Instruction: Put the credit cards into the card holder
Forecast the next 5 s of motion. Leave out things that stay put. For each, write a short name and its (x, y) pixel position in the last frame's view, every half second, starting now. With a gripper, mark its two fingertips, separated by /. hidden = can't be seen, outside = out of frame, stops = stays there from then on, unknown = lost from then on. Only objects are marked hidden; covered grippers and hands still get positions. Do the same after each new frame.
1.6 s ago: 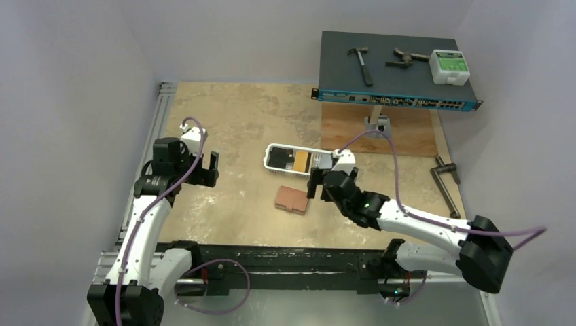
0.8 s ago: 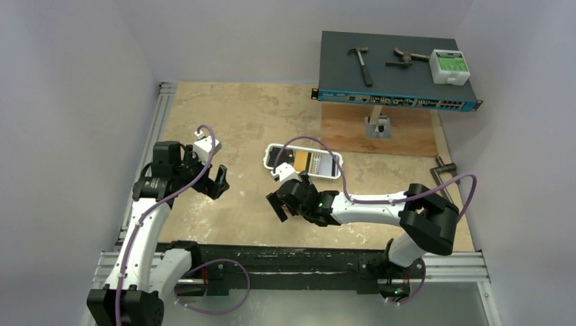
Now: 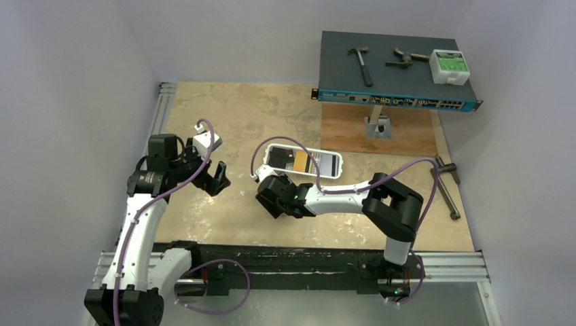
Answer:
brown leather card holder: hidden hidden (278, 188) (266, 210) (260, 204) (256, 196) (254, 180) (253, 172) (251, 170) (251, 167) (255, 168)
robot's left gripper: (210, 165)/(230, 182) (213, 165)/(232, 183) (230, 175)/(243, 194) (241, 180)/(248, 203) (246, 189)/(248, 215) (248, 194)/(249, 197) (247, 178)/(249, 180) (248, 174)/(250, 175) stops
robot's right gripper: (275, 206)/(289, 192) (280, 194)/(282, 192) (275, 182)/(277, 181) (264, 203)/(265, 202) (257, 197)/(258, 197) (254, 187)/(255, 185) (273, 166)/(282, 160) (257, 176)/(264, 173) (252, 171)/(257, 169) (253, 168)/(255, 167) (258, 165)/(261, 163)

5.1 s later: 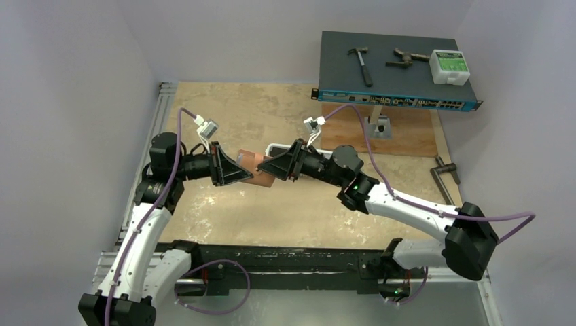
brown leather card holder: (256, 168) (257, 171) (257, 174) (257, 174) (256, 174) (251, 175) (246, 176) (248, 176) (252, 175) stops
robot's left gripper: (251, 172)/(252, 174) (252, 178)/(253, 180) (251, 177)/(252, 178) (251, 177)/(252, 178) (250, 178)/(251, 179) (247, 177)/(248, 178) (238, 178)/(240, 179) (239, 177)/(241, 179) (247, 179)/(248, 180) (249, 178)/(251, 178) (250, 176)/(251, 176)
robot's right gripper: (259, 164)/(262, 162) (265, 154)/(268, 153) (273, 154)/(276, 152) (261, 164)/(265, 163) (256, 165)/(258, 164) (256, 165)/(257, 165) (249, 171)/(250, 171) (248, 167)/(255, 169) (252, 171)/(259, 170) stops

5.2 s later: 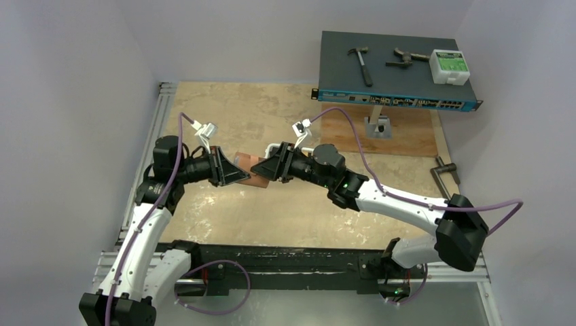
brown leather card holder: (251, 170) (249, 170) (247, 171) (252, 187) (258, 202) (266, 212) (271, 217) (271, 217) (272, 216) (273, 209) (270, 197)
robot's left gripper: (248, 174)/(250, 174) (247, 172)/(248, 172) (242, 174)/(244, 175) (243, 176)/(245, 178) (253, 193)/(260, 200) (253, 183)/(260, 194) (242, 194)/(240, 212) (259, 204)/(254, 216) (263, 219)/(258, 226) (270, 209)/(269, 212) (275, 182)/(275, 183)
robot's right gripper: (251, 170)/(256, 169) (252, 167)/(253, 167) (249, 170)/(250, 171) (245, 167)/(245, 167) (277, 165)/(288, 165) (294, 197)/(306, 196) (282, 219)/(293, 215) (280, 213)/(291, 211) (280, 214)/(288, 212) (280, 210)/(284, 210) (279, 192)/(283, 192)

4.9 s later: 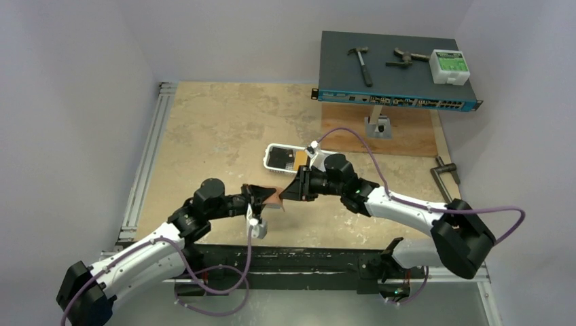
brown leather card holder: (271, 198) (266, 190) (264, 179) (265, 176) (265, 176) (265, 176) (266, 179) (267, 183) (273, 196) (280, 210) (282, 214)
robot's left gripper: (276, 189)/(276, 191) (267, 176)/(267, 177) (263, 168)/(264, 168) (265, 165)/(266, 165) (265, 164)/(266, 164) (266, 166)/(267, 166) (268, 167)/(269, 166) (240, 152)/(253, 150) (232, 173)/(247, 178) (230, 173)/(244, 175) (229, 167)/(243, 169)
robot's right gripper: (279, 197)/(283, 197) (293, 187)/(300, 186) (294, 198)/(301, 194) (290, 198)/(298, 194) (278, 191)/(285, 185) (273, 175)/(280, 167) (269, 174)/(269, 173) (269, 176)/(270, 175) (285, 207)/(286, 207) (280, 209)/(288, 200) (280, 199)/(289, 188)

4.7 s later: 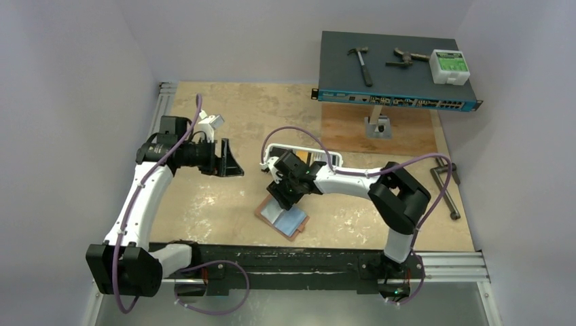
robot's left gripper: (229, 169)/(243, 172) (231, 165)/(245, 166) (238, 147)/(251, 148) (258, 129)/(267, 141) (269, 128)/(273, 143) (274, 135)/(275, 151) (271, 135)/(274, 150) (267, 135)/(272, 149) (263, 128)/(270, 142) stops
robot's right gripper: (283, 206)/(291, 196) (272, 185)/(282, 174) (285, 158)/(298, 152) (285, 151)/(298, 148) (282, 149)/(294, 147) (289, 157)/(301, 155) (309, 175)/(322, 172) (305, 162)/(319, 159) (295, 154)/(310, 149) (285, 157)/(300, 149) (292, 172)/(304, 163)

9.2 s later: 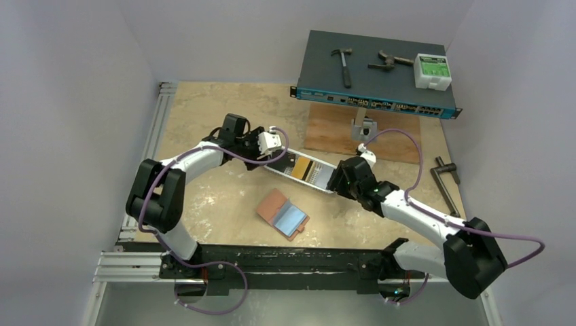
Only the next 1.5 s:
robot's right gripper: (329, 183)/(341, 187) (332, 185)/(338, 188) (334, 189)/(337, 190) (335, 197)/(347, 201)

